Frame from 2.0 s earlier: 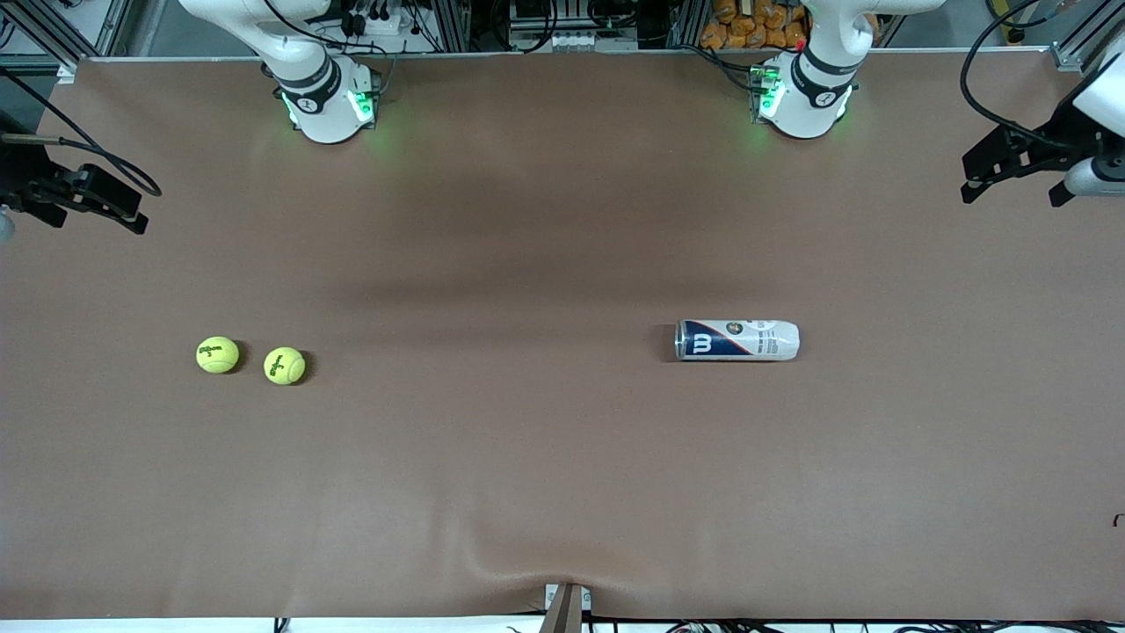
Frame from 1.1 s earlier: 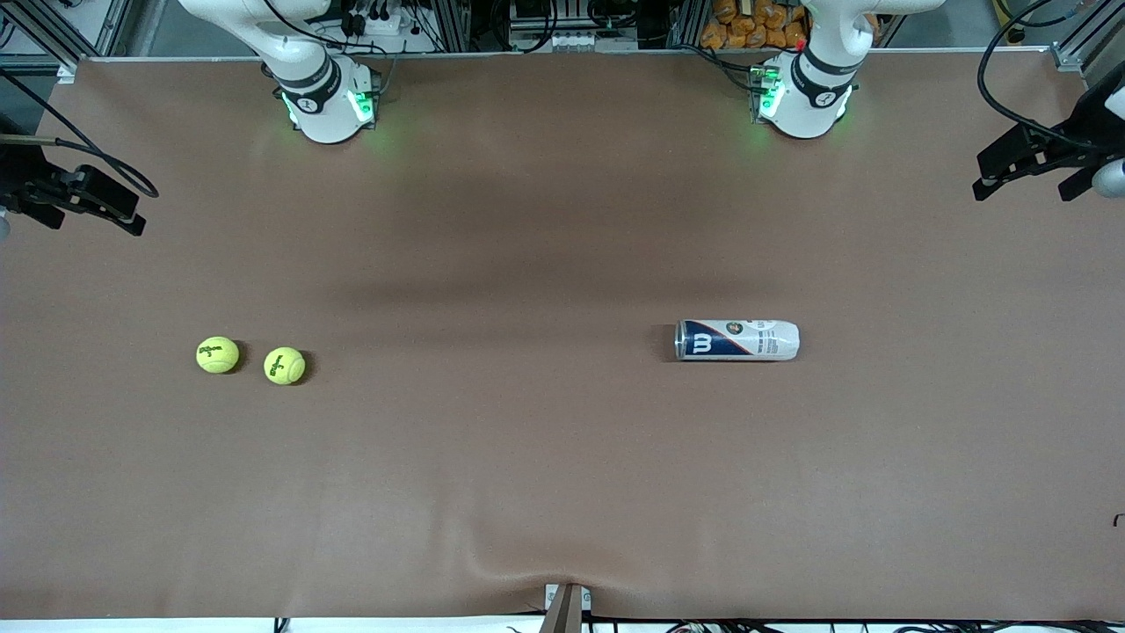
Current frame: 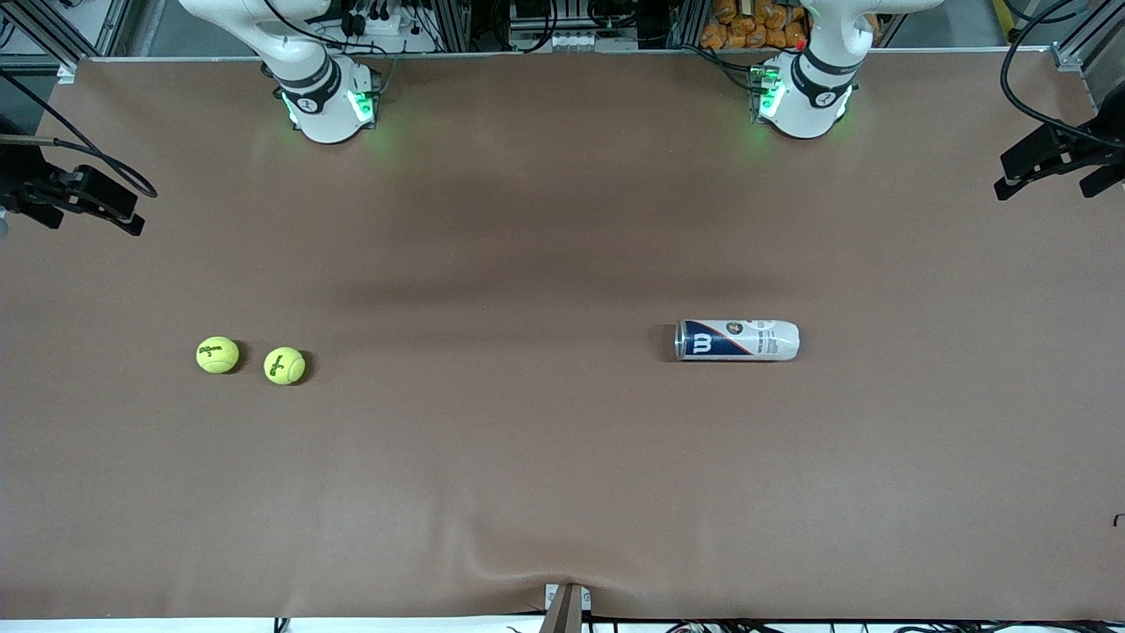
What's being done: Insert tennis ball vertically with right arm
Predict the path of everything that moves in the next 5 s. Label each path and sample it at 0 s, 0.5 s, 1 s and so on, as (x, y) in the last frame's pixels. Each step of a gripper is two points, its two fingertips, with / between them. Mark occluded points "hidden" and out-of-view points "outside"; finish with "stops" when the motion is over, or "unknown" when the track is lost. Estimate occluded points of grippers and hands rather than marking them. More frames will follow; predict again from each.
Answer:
robot's left gripper: (1000, 194)/(1081, 188) (991, 186)/(1070, 180) (972, 180)/(1050, 176) (927, 198)/(1002, 198) (858, 233)/(928, 241) (813, 253)/(870, 280) (801, 260)/(841, 301) (787, 270)/(809, 317) (767, 278)/(779, 324) (763, 289)/(771, 335) (762, 295)/(767, 340)

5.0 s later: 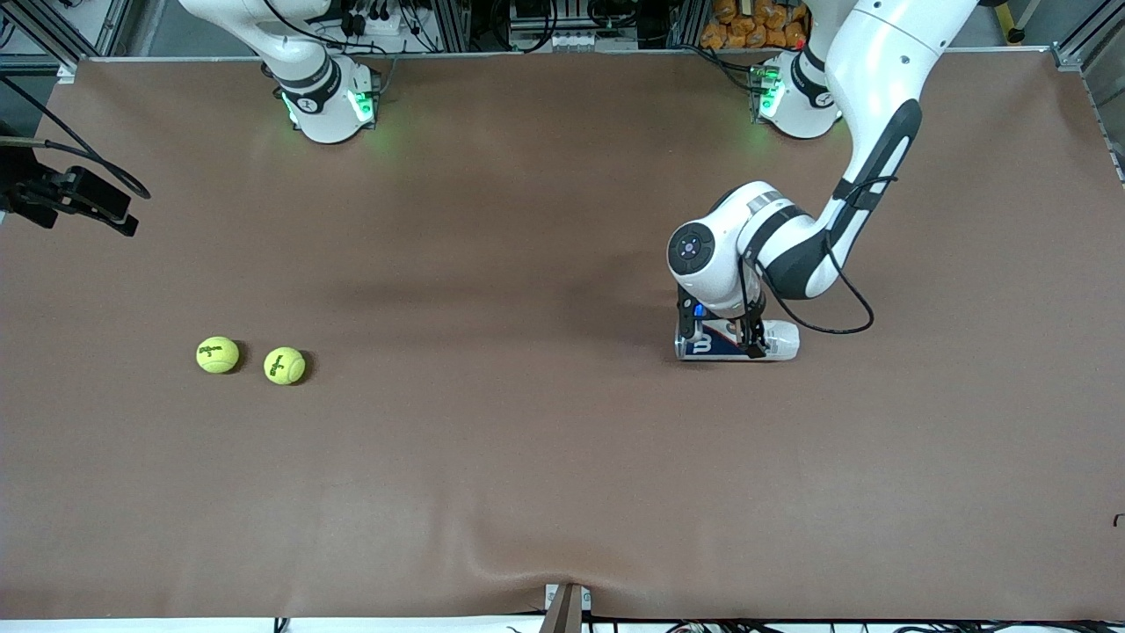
white and blue tennis ball can: (737, 341) (737, 341) (737, 340) (737, 338) (737, 336) (736, 336) (735, 336) (735, 336) (734, 337) (717, 339) (693, 342)
robot's left gripper: (762, 295)/(767, 340) (759, 301)/(764, 345) (758, 303)/(760, 347) (758, 306)/(759, 349) (756, 306)/(756, 349) (755, 308)/(755, 350) (755, 312)/(755, 348) (755, 316)/(755, 346) (754, 318)/(754, 347) (750, 325)/(750, 354) (724, 328)/(727, 359)

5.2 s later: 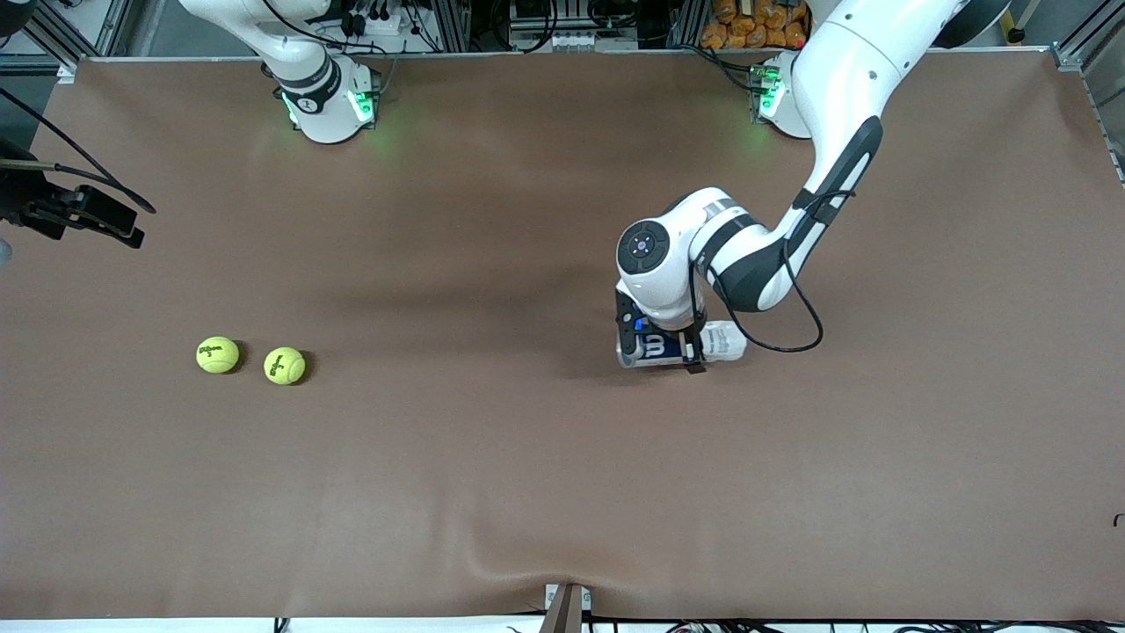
white and blue tennis ball can: (682, 343) (606, 333) (541, 323) (515, 313) (488, 304) (508, 314) (527, 322) (527, 320) (525, 319) stops
yellow tennis ball: (285, 366) (285, 366) (285, 366) (285, 366) (285, 366) (285, 366) (285, 366) (285, 364) (285, 363) (285, 361) (321, 330)
robot's left gripper: (699, 326)/(705, 356) (620, 319)/(627, 351) (531, 315)/(543, 346) (484, 311)/(498, 341) (470, 306)/(485, 335) (508, 318)/(524, 345) (521, 321)/(538, 348) (520, 318)/(536, 346) stops
robot's right gripper: (65, 233)/(137, 240) (65, 233)/(137, 241) (65, 233)/(137, 241) (77, 246)/(148, 254) (151, 309)/(212, 314) (228, 349)/(279, 353) (239, 361)/(288, 363) (247, 365)/(295, 367) (256, 365)/(301, 367) (267, 358)/(300, 361) (299, 322)/(332, 335)

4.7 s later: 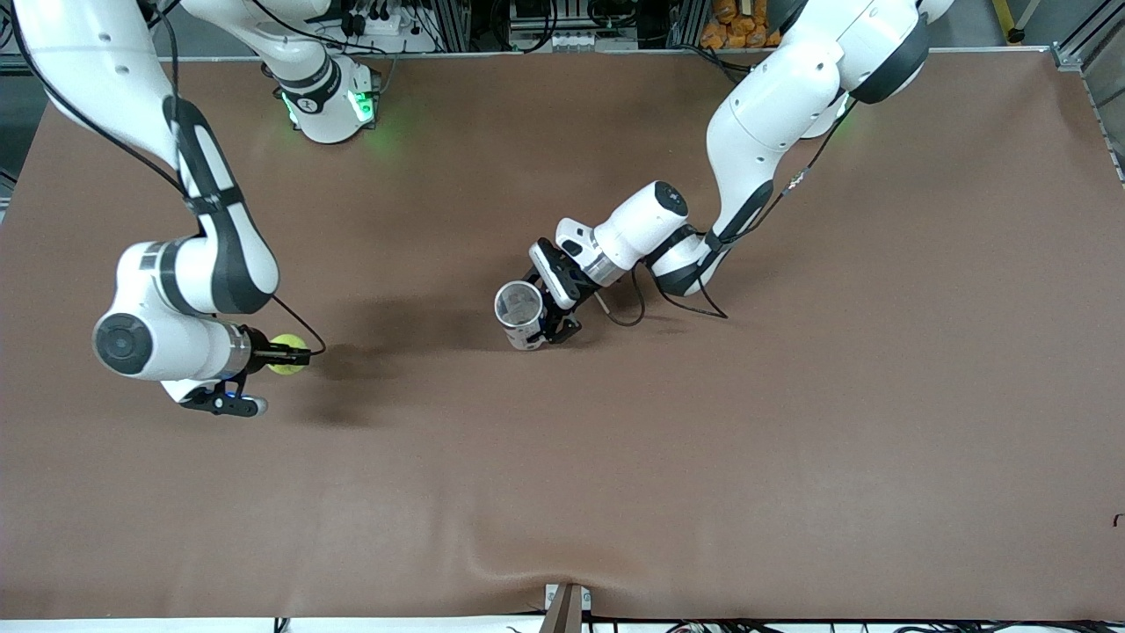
yellow tennis ball: (288, 353) (346, 318) (422, 296) (485, 290) (508, 293) (517, 299) stops
robot's right gripper: (272, 349)/(305, 354) (335, 309)/(367, 327) (410, 280)/(436, 308) (477, 279)/(500, 308) (498, 277)/(520, 307) (501, 283)/(529, 320) (472, 275)/(506, 319) (318, 317)/(364, 349) (217, 344)/(269, 355) (184, 358)/(232, 358) (182, 356)/(227, 353)

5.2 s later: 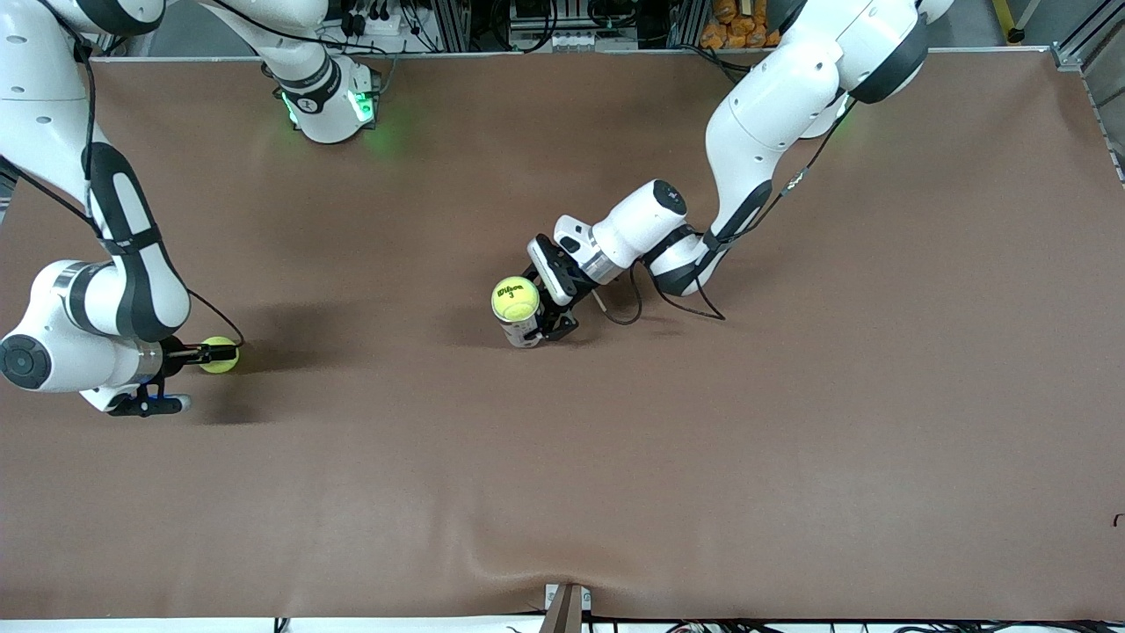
yellow tennis ball: (218, 355) (220, 354) (252, 350) (338, 323) (436, 287) (472, 287) (508, 288) (518, 291) (516, 296) (515, 300) (517, 305)
robot's right gripper: (185, 353)/(230, 351) (197, 351)/(227, 350) (223, 344)/(253, 347) (319, 318)/(351, 333) (432, 265)/(463, 290) (491, 257)/(519, 284) (507, 272)/(534, 298) (497, 280)/(523, 305) (490, 275)/(527, 309) (475, 276)/(514, 314) (377, 319)/(418, 357)

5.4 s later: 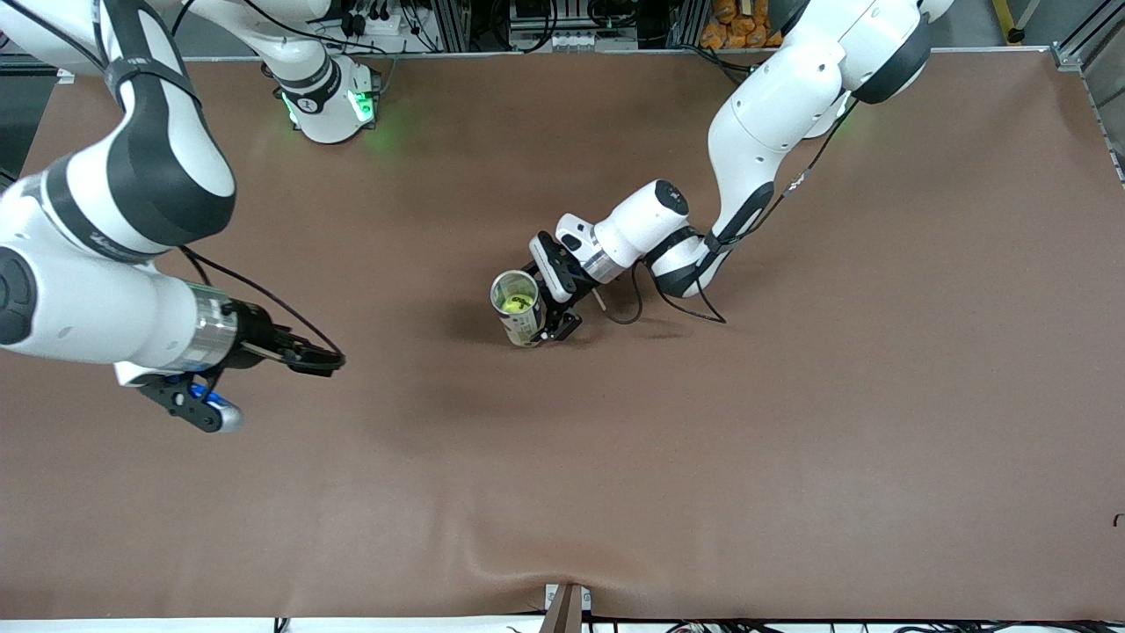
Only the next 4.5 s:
robot's left gripper: (516, 300)/(535, 339) (528, 298)/(548, 337) (554, 295)/(574, 333) (598, 300)/(623, 338) (657, 314)/(688, 350) (728, 315)/(769, 349) (806, 308)/(867, 333) (919, 323)/(991, 332) (1012, 311)/(1092, 312) (1055, 278)/outside
robot's right gripper: (286, 335)/(337, 360) (191, 294)/(255, 308) (113, 219)/(188, 227) (124, 183)/(197, 192) (92, 208)/(164, 213) (87, 211)/(160, 217) (86, 216)/(159, 222) (59, 220)/(131, 227) (49, 223)/(119, 230) (50, 223)/(121, 230)

